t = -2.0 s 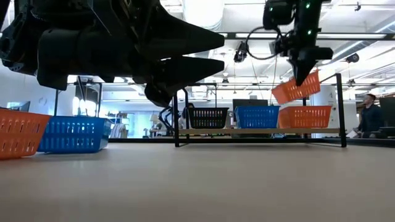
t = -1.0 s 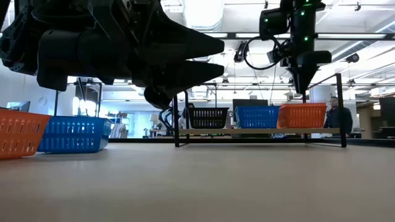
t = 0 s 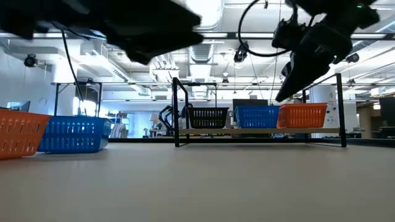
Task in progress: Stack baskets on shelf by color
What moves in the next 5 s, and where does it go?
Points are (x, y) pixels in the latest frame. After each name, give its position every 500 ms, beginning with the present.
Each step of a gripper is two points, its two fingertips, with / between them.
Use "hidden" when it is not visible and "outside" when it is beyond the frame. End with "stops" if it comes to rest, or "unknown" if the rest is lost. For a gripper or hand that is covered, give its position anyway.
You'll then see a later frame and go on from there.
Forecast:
blue plastic basket: (74, 134) (74, 134) (73, 134) (90, 119) (136, 105) (194, 100) (251, 95) (259, 101) (257, 104) stops
robot's left gripper: (201, 37)/(197, 22) (101, 87)/(97, 83) (86, 119)/(85, 122) (94, 126)/(93, 127) outside (260, 34)/(260, 34) (276, 77)/(276, 77) (268, 85)/(268, 85) (263, 81)/(266, 83) (260, 81)/(262, 84) (260, 90)/(261, 91)
robot's right gripper: (275, 109)/(274, 110) (284, 113)/(284, 112) (292, 142)/(291, 139) (317, 103)/(312, 105) (368, 122)/(358, 123) (358, 166)/(351, 163) (355, 153)/(348, 150) stops

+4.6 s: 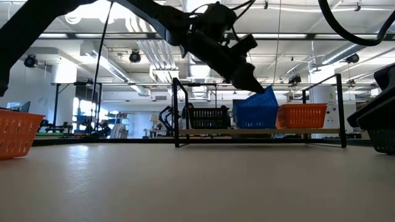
blue plastic basket: (256, 105) (256, 105) (256, 105) (256, 105) (256, 104) (257, 97) (254, 101) (254, 105) (255, 110) (254, 114) (252, 114)
robot's left gripper: (260, 87)/(263, 89) (258, 90)/(259, 91) (258, 86)/(261, 90) (254, 92)/(256, 94) (253, 98)/(255, 99) (256, 81)/(256, 81) (254, 89)/(254, 89) (254, 89)/(256, 93) (248, 99)/(251, 103) (246, 104)/(249, 106) (250, 103)/(250, 103)

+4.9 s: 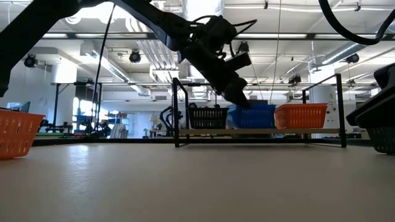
black plastic basket: (391, 136) (391, 136) (391, 136) (391, 136) (390, 136) (389, 135) (389, 135) (359, 108) (310, 62) (306, 64) (299, 86)
robot's left gripper: (248, 105)/(249, 105) (250, 103)/(250, 103) (249, 103)/(249, 103) (243, 80)/(245, 82) (225, 79)/(226, 82) (221, 80)/(221, 78) (222, 74)/(223, 71) (222, 72)/(223, 71) outside (278, 39)/(263, 45) (260, 91)/(245, 98)
robot's right gripper: (354, 151)/(347, 148) (354, 151)/(347, 148) (354, 151)/(347, 148) (352, 140)/(345, 138) outside/(389, 40) outside outside outside (367, 51)/(366, 51) (354, 56)/(352, 57) (342, 84)/(341, 84)

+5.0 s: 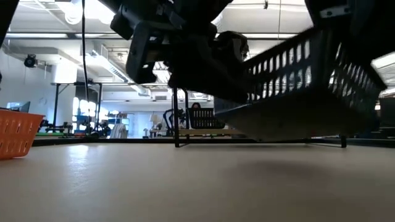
black plastic basket: (299, 86) (280, 67) (260, 48) (241, 28) (226, 60) (210, 91) (203, 98) (197, 100) (197, 108) stops
black plastic basket: (207, 118) (207, 118) (207, 118) (207, 118) (205, 118) (203, 118) (199, 118) stops
robot's left gripper: (260, 91)/(245, 98) (226, 124)/(224, 124) (219, 91)/(219, 91) (245, 23)/(245, 23) (223, 63)/(223, 63) (221, 92)/(221, 92) (216, 95)/(216, 95) (209, 96)/(209, 96) (205, 97)/(211, 97) (216, 85)/(227, 83) (207, 107)/(209, 107)
robot's right gripper: (342, 84)/(341, 84) (316, 116)/(312, 114) (310, 36)/(302, 35) (380, 61)/(369, 59) (389, 75)/(379, 71) (390, 71)/(379, 68) (390, 71)/(379, 68) (391, 71)/(379, 68) (391, 71)/(379, 69) stops

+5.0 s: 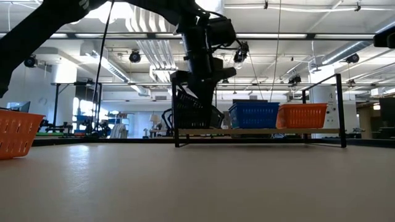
orange plastic basket: (302, 114) (304, 114) (307, 114) (310, 114) stops
orange plastic basket: (301, 117) (303, 117) (306, 117) (309, 117) stops
blue plastic basket: (254, 113) (256, 113) (259, 113) (262, 113) stops
blue plastic basket: (254, 117) (256, 117) (259, 117) (262, 117) stops
black plastic basket: (197, 110) (199, 109) (208, 113) (212, 115) stops
black plastic basket: (197, 118) (198, 118) (207, 118) (212, 118) stops
orange plastic basket: (7, 134) (7, 134) (7, 134) (7, 134) (7, 134) (7, 134) (7, 134) (9, 134) (114, 134) (136, 134) (136, 134)
black metal rack with wooden shelf: (259, 117) (261, 117) (265, 117) (268, 117) stops
robot's left gripper: (207, 107)/(209, 107) (220, 88)/(220, 88) (214, 110)/(214, 110) (225, 78)/(225, 77) (209, 27)/(209, 27) outside outside (9, 139)/(2, 141) (182, 112)/(180, 110) (215, 16)/(210, 10) (92, 59)/(88, 57)
robot's right gripper: (392, 74)/(381, 71) outside/(384, 70) outside/(387, 70) outside/(391, 70) outside/(393, 71) (354, 68)/(350, 71) outside outside outside (305, 58)/(301, 62) (224, 79)/(219, 79)

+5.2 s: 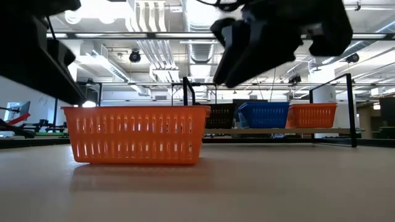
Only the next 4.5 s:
orange plastic basket: (136, 134) (168, 126) (216, 120) (261, 98) (299, 83) (311, 100) (314, 111) stops
robot's left gripper: (80, 99)/(76, 98) (89, 110)/(87, 110) (114, 45)/(114, 43) (128, 69)/(128, 67) (140, 67)/(140, 66) (141, 65)/(141, 64) (141, 65)/(142, 63) (146, 63)/(146, 62) (146, 63)/(147, 61) (147, 69)/(148, 67)
robot's right gripper: (218, 94)/(211, 90) (209, 139)/(189, 125) (215, 132)/(215, 132) (287, 46)/(287, 46) (289, 93)/(289, 93) (305, 106)/(305, 106) (306, 107)/(304, 106) (265, 93)/(264, 94) (256, 118)/(255, 117) (261, 115)/(261, 115)

